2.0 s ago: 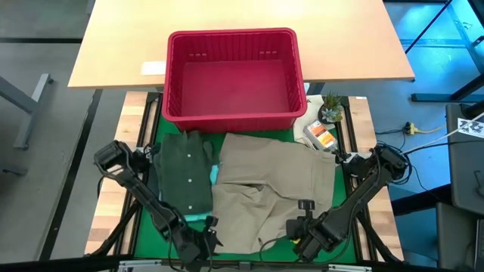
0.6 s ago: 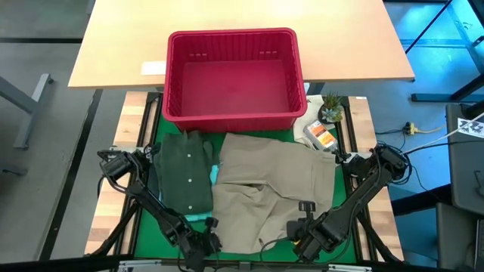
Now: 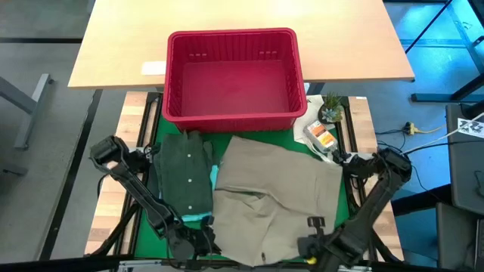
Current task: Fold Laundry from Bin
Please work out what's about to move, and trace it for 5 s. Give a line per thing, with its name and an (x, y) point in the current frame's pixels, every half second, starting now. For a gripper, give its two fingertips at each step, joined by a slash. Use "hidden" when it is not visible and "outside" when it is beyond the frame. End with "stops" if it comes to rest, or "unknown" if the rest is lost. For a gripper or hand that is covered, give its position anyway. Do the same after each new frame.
khaki shorts: (274, 202) (278, 203) (281, 194) (284, 184) (277, 178) (278, 175) (278, 176) (278, 177) (278, 177) (280, 178) (282, 180)
robot's left gripper: (220, 253)/(220, 253) (227, 234)/(227, 234) (237, 197)/(237, 197) (241, 165)/(241, 165) (239, 147)/(239, 147) (240, 142)/(240, 142) (240, 138)/(241, 139) (240, 136)/(242, 140) (242, 155)/(244, 161) (239, 172)/(239, 176) (235, 185)/(235, 188)
robot's right gripper: (308, 248)/(308, 246) (317, 252)/(317, 251) (326, 215)/(326, 214) (324, 202)/(325, 201) (326, 177)/(326, 175) (328, 170)/(328, 169) (327, 169)/(328, 168) (325, 170)/(328, 162) (309, 189)/(314, 178) (308, 204)/(312, 196) (313, 208)/(316, 199)

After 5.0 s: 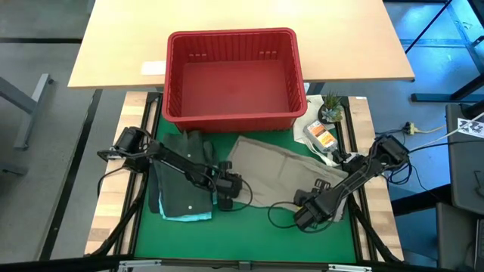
khaki shorts: (282, 180) (281, 187) (275, 189) (274, 189) (273, 190) (271, 195) (268, 198) (263, 196) (259, 193) stops
robot's left gripper: (235, 185)/(235, 188) (231, 208)/(230, 211) (230, 225)/(229, 228) (243, 202)/(242, 205) (243, 184)/(243, 187) (241, 198)/(241, 202) (240, 217)/(239, 220) (244, 219)/(243, 222) (247, 216)/(246, 219) (238, 207)/(237, 210) (229, 204)/(229, 207)
robot's right gripper: (313, 208)/(316, 199) (314, 208)/(315, 198) (307, 199)/(308, 190) (298, 210)/(299, 200) (305, 198)/(309, 189) (307, 188)/(311, 180) (297, 182)/(301, 174) (289, 176)/(293, 168) (280, 164)/(284, 156) (277, 181)/(280, 173) (262, 219)/(264, 209)

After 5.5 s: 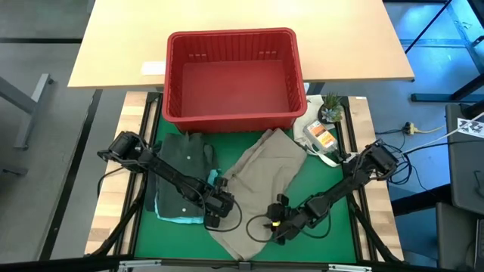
khaki shorts: (258, 193) (264, 195) (269, 197) (272, 199) stops
robot's left gripper: (226, 203)/(225, 206) (228, 207)/(227, 210) (236, 212)/(235, 215) (244, 217)/(243, 220) (247, 220)/(244, 229) (243, 228)/(238, 239) stops
robot's right gripper: (267, 226)/(268, 217) (272, 230)/(273, 221) (291, 222)/(292, 213) (291, 225)/(292, 215) (286, 244)/(286, 232) (287, 266)/(286, 254) (286, 270)/(283, 258) (287, 270)/(283, 259) outside/(279, 258) (283, 268)/(277, 253) (282, 264)/(279, 256)

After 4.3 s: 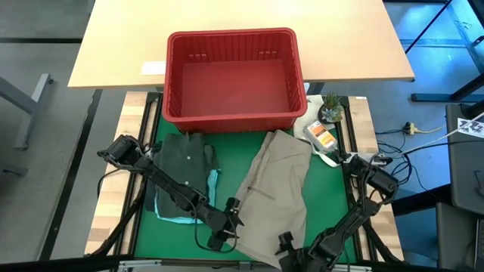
khaki shorts: (273, 202) (273, 202) (272, 202) (271, 202) (270, 205) (268, 209) (266, 213) (262, 221) (266, 209) (270, 194) (273, 185)
robot's left gripper: (244, 227)/(239, 238) (243, 227)/(239, 238) (238, 237)/(231, 246) (229, 238)/(221, 246) (230, 234)/(223, 242) (230, 237)/(230, 237) (221, 250)/(221, 250) (217, 259)/(217, 259) (240, 222)/(240, 222) (247, 182)/(247, 182) (246, 163)/(246, 163)
robot's right gripper: (283, 270)/(277, 254) (283, 265)/(279, 254) (282, 262)/(280, 257) (281, 263)/(280, 258) (281, 263)/(279, 258) (279, 265)/(279, 263) outside/(276, 270) outside (286, 247)/(286, 246) (295, 213)/(295, 212) (301, 174)/(301, 173)

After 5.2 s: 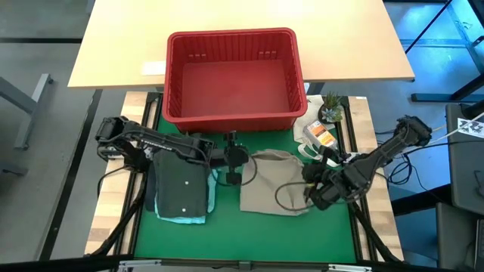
khaki shorts: (274, 183) (274, 178) (276, 176) (279, 175) (279, 175) (280, 174) (285, 173) stops
robot's left gripper: (248, 156)/(248, 156) (247, 146)/(247, 147) (246, 141)/(247, 145) (248, 148)/(249, 156) (250, 157)/(251, 166) (248, 160)/(249, 168) (247, 161)/(247, 169) (249, 161)/(249, 169) (255, 178)/(255, 183) (254, 182)/(254, 186) (252, 185)/(252, 188)
robot's right gripper: (302, 165)/(302, 165) (302, 158)/(303, 157) (304, 156)/(304, 155) (303, 158)/(307, 150) (294, 159)/(299, 151) (300, 156)/(305, 149) (311, 154)/(317, 148) (298, 168)/(303, 160) (300, 186)/(303, 177) (303, 193)/(305, 184) (308, 196)/(310, 187)

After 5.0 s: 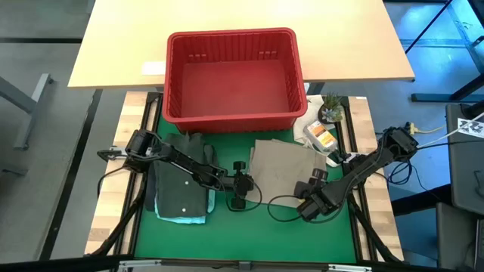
khaki shorts: (284, 173) (285, 173) (284, 173) (284, 173) (282, 178) (280, 182) (279, 183) (278, 183) (276, 184) (269, 188) (265, 190)
robot's left gripper: (252, 185)/(252, 188) (252, 185)/(252, 188) (252, 185)/(252, 189) (251, 197)/(250, 201) (243, 210)/(242, 214) (240, 215)/(239, 219) (241, 215)/(239, 218) (244, 208)/(244, 212) (248, 196)/(247, 199) (240, 177)/(240, 180) (236, 170)/(236, 173)
robot's right gripper: (308, 196)/(310, 187) (316, 195)/(319, 186) (306, 191)/(309, 182) (295, 190)/(298, 181) (286, 198)/(289, 190) (268, 207)/(271, 200) (272, 202)/(274, 193) (303, 180)/(306, 172) (308, 189)/(312, 182) (288, 210)/(291, 202) (278, 223)/(280, 215)

